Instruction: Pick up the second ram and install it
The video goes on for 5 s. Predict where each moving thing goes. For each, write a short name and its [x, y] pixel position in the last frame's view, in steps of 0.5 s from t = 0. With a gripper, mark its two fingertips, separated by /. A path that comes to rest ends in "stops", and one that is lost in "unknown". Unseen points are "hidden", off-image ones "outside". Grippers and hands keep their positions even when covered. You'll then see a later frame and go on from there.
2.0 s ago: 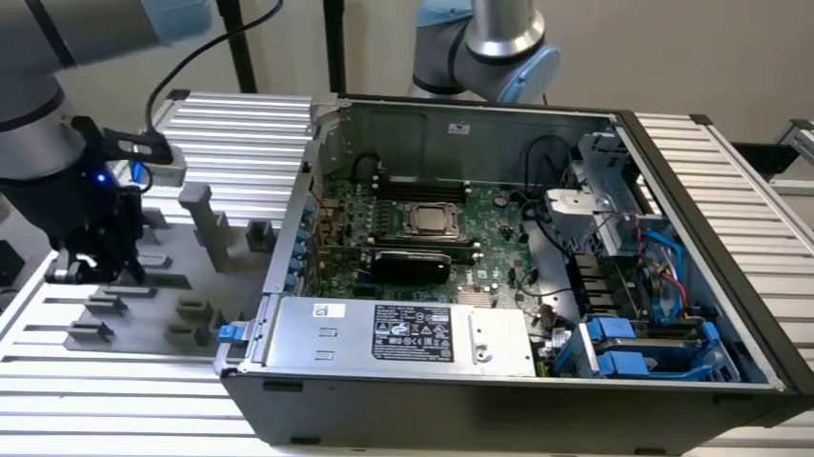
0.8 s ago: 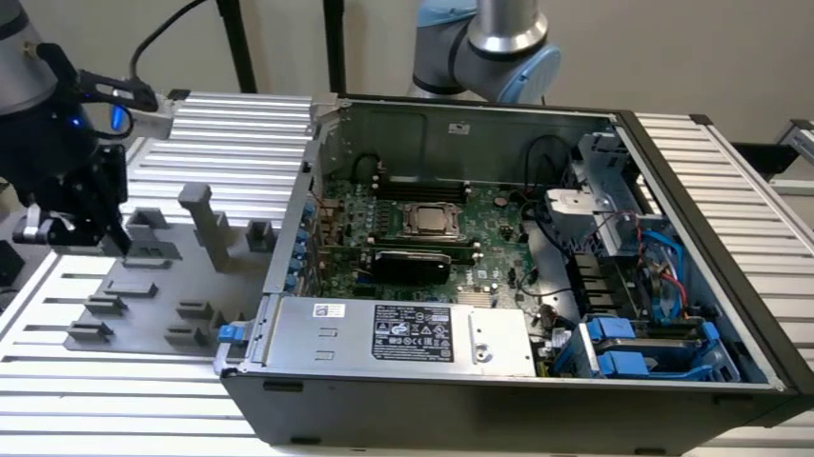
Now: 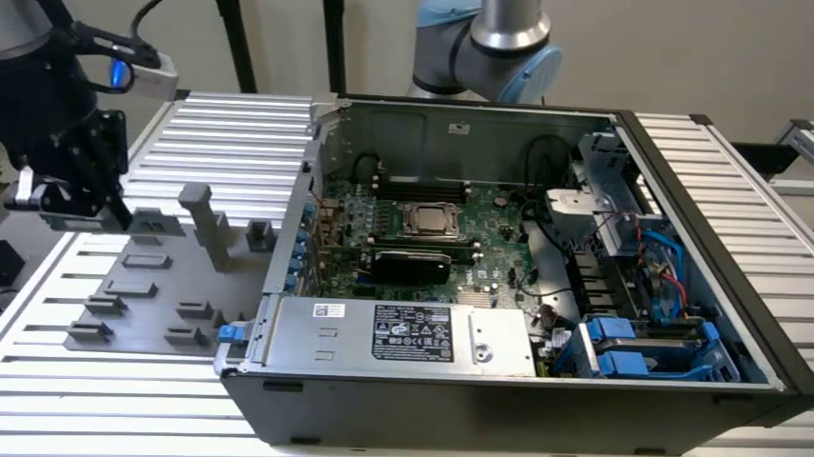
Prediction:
green RAM stick: [113, 223] [125, 206] [137, 188] [150, 170] [168, 149] [190, 138] [214, 130] [239, 124] [269, 126] [299, 131] [325, 137]
gripper: [120, 227]/[120, 227] [129, 211]/[129, 211] [144, 193]/[144, 193] [160, 174]/[160, 174] [179, 153]/[179, 153] [201, 139]/[201, 139] [224, 134]/[224, 134] [249, 129]/[249, 129] [278, 129]/[278, 129] [306, 135]/[306, 135] [333, 140]/[333, 140]

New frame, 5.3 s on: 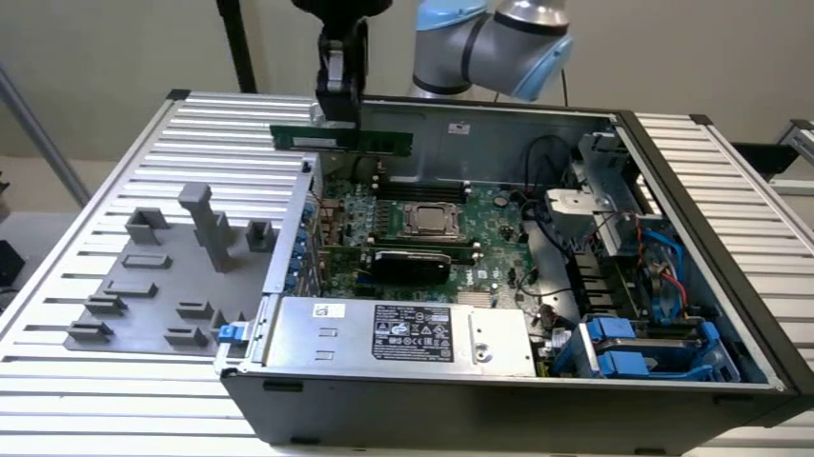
green RAM stick: [341, 141] [366, 145] [389, 149] [411, 152] [418, 153] [426, 153] [433, 154] stops
gripper: [347, 143]/[347, 143] [371, 148]/[371, 148] [394, 153]/[394, 153] [416, 155]/[416, 155] [430, 155]/[430, 155] [439, 154]/[439, 154] stops

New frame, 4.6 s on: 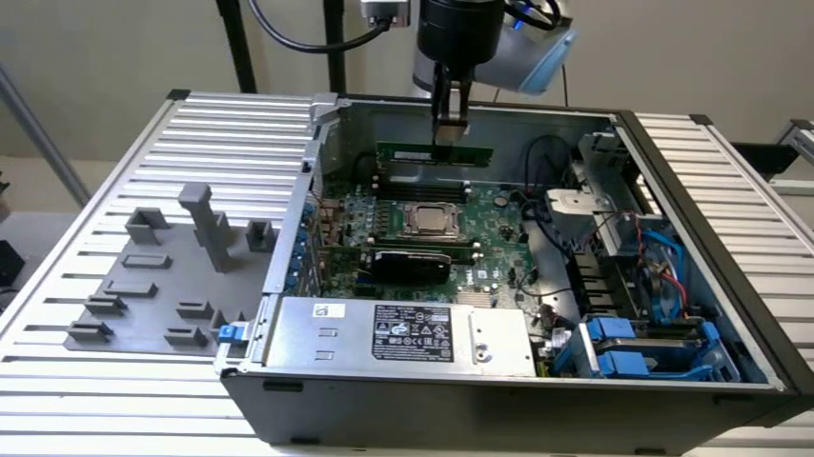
green RAM stick: [435, 155] [434, 160] [434, 166] [434, 172] [434, 180] [434, 187] [433, 194] [433, 199] [432, 204] [432, 208] [431, 215]
gripper: [439, 158]/[439, 158] [439, 160]/[439, 160] [438, 167]/[438, 167] [438, 174]/[438, 174] [438, 182]/[438, 182] [439, 189]/[439, 189] [439, 195]/[439, 195] [438, 201]/[438, 201] [437, 206]/[437, 206] [436, 212]/[436, 212] [436, 217]/[436, 217]

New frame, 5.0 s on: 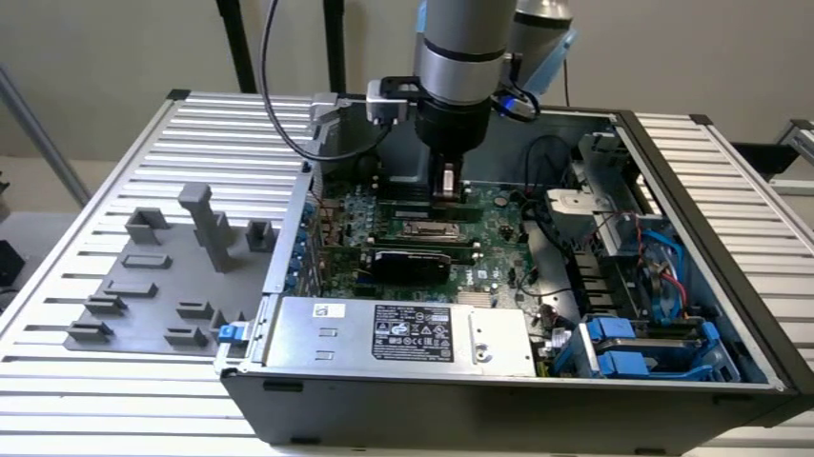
green RAM stick: [431, 215] [430, 219] [429, 224] [427, 230] [427, 231] stops
gripper: [436, 217]/[436, 217] [434, 222]/[434, 222] [433, 226]/[433, 226] [431, 231]/[431, 231] [431, 235]/[431, 235] stops

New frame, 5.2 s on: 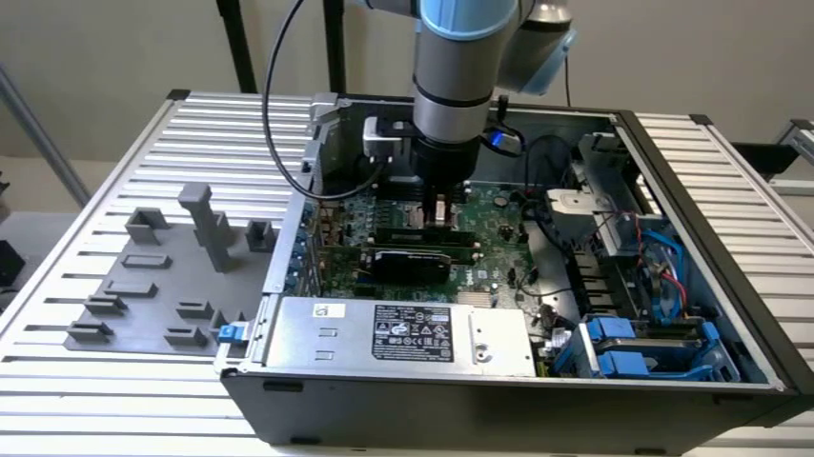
gripper: [430, 240]/[430, 240] [430, 241]/[430, 241] [430, 241]/[430, 241] [429, 242]/[429, 242] [429, 242]/[429, 242] [429, 213]/[432, 260] [430, 208]/[432, 255] [431, 203]/[433, 247] [430, 229]/[430, 229] stops

